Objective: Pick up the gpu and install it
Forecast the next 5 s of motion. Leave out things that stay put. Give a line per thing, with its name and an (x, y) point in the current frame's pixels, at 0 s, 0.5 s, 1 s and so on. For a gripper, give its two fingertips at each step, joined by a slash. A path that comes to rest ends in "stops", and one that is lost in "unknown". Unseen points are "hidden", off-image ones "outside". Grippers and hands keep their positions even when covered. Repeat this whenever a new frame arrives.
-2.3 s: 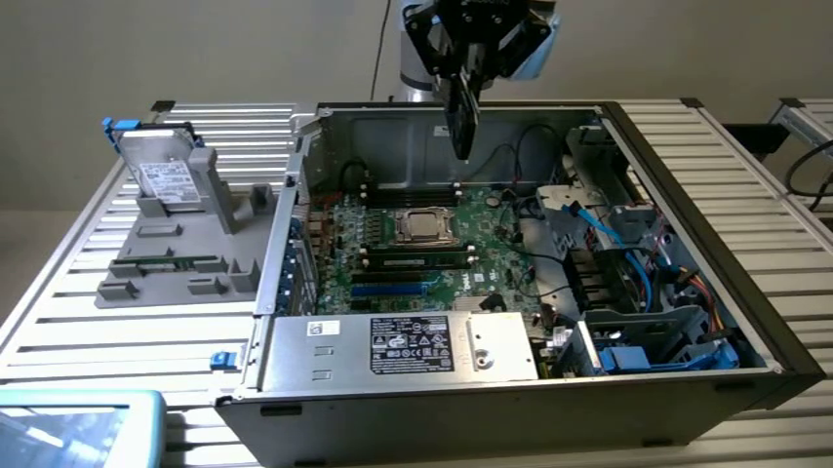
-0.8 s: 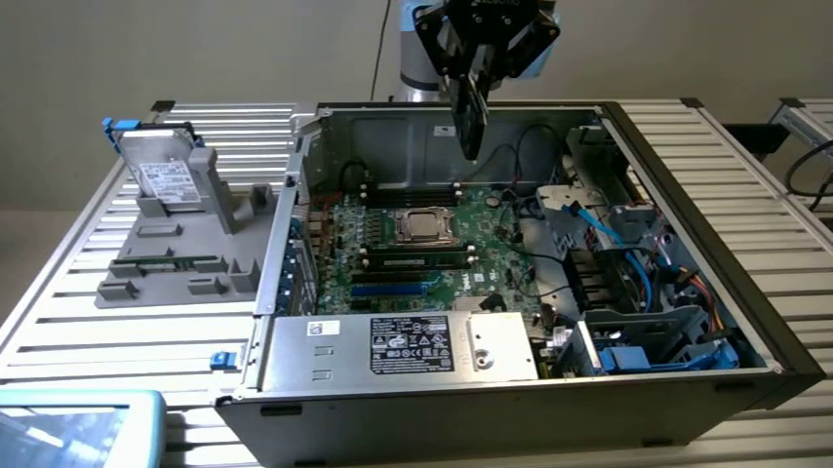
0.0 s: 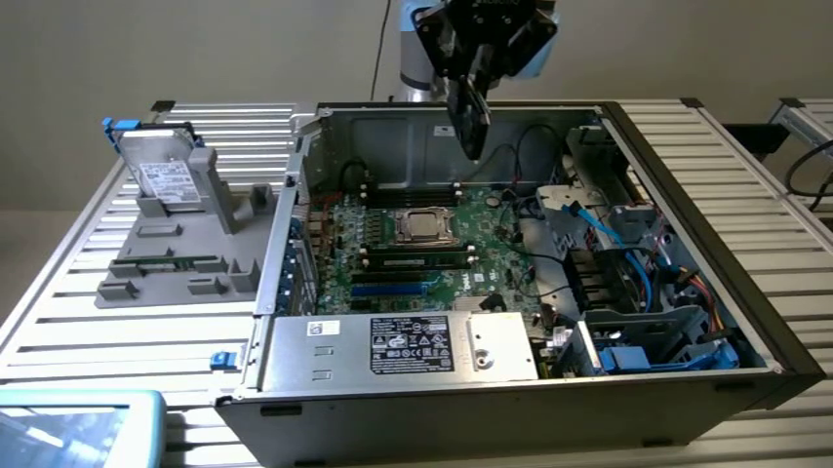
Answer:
graphics card with black cooler: (469, 116) (467, 115) (464, 114) (461, 113) (458, 112) (456, 111) (453, 110) (451, 110) (447, 110) stops

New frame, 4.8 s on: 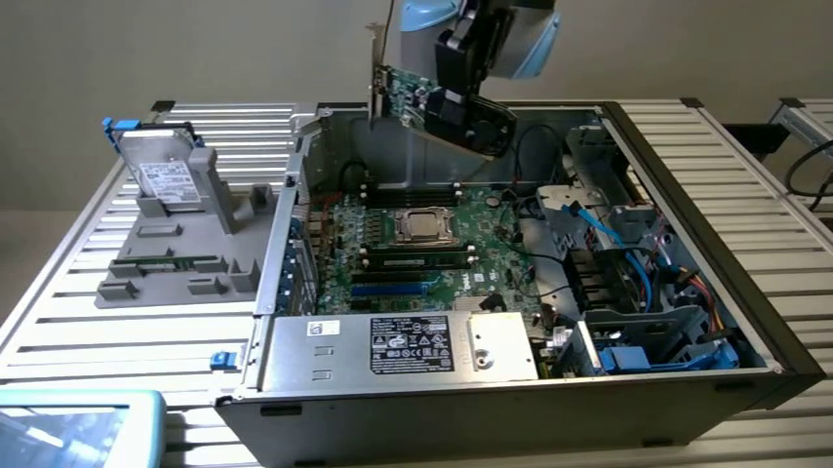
graphics card with black cooler: (444, 112) (443, 113) (443, 115) (445, 118) (448, 121) (452, 125) (456, 128) (457, 130) (457, 132) stops
gripper: (459, 111)/(452, 119) (458, 113)/(453, 120) (458, 114)/(454, 123) (462, 117)/(460, 125) (467, 118)/(466, 127) (472, 120)/(473, 129) (473, 121)/(474, 130) (473, 123)/(475, 132) (473, 124)/(475, 133) (473, 125)/(475, 134) (467, 128)/(469, 137)

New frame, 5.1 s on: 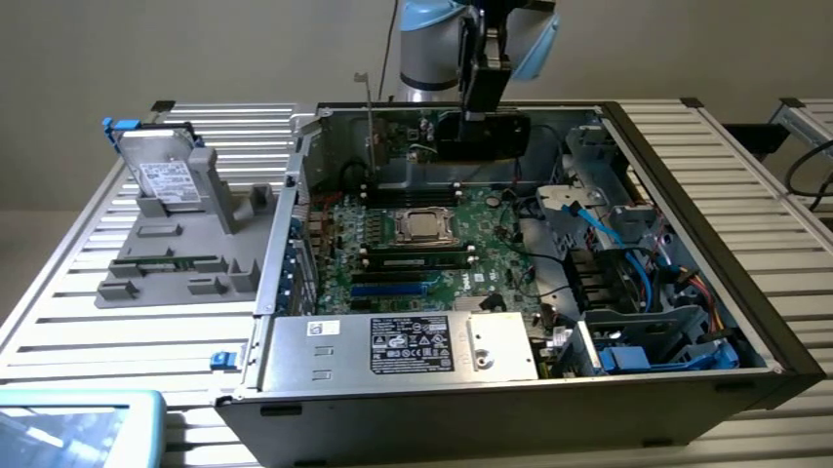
graphics card with black cooler: (452, 137) (441, 143) (433, 148) (430, 151) (428, 151) (428, 152) (427, 154) (423, 159) (420, 163) (416, 168) (413, 170)
gripper: (466, 129)/(468, 138) (457, 136)/(459, 145) (448, 142)/(450, 151) (446, 143)/(447, 153) (446, 143)/(447, 153) (446, 145)/(447, 154) (446, 145)/(447, 155) (442, 150)/(444, 160) (435, 157)/(436, 167) stops

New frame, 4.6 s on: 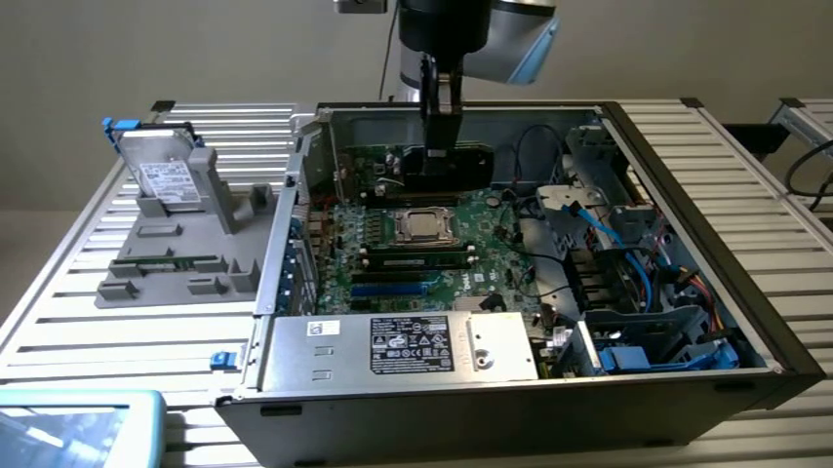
graphics card with black cooler: (415, 169) (413, 170) (411, 172) (409, 172) (407, 174) (406, 178) (404, 188) (403, 199) (402, 212) (402, 225) (401, 232)
gripper: (432, 162)/(433, 171) (430, 162)/(431, 172) (427, 164)/(428, 174) (424, 163)/(425, 173) (422, 164)/(422, 175) (422, 170)/(422, 181) (421, 180)/(422, 191) (419, 191)/(420, 202) (419, 204)/(420, 216) (419, 216)/(419, 229) (418, 222)/(418, 235)

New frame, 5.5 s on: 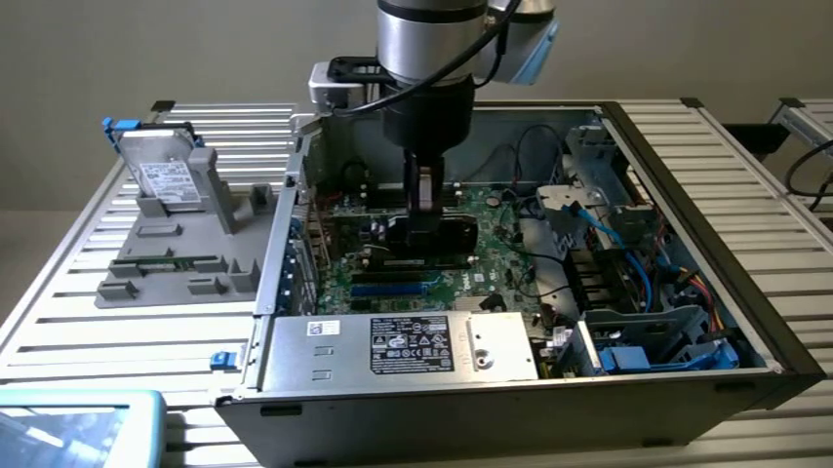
graphics card with black cooler: (400, 237) (397, 242) (394, 248) (392, 253) (389, 258) (383, 261) (380, 263) stops
gripper: (417, 228)/(418, 240) (412, 233)/(413, 245) (409, 238)/(409, 250) (408, 244)/(409, 256) (407, 249)/(407, 261) (400, 250)/(400, 263) (399, 254)/(399, 266) stops

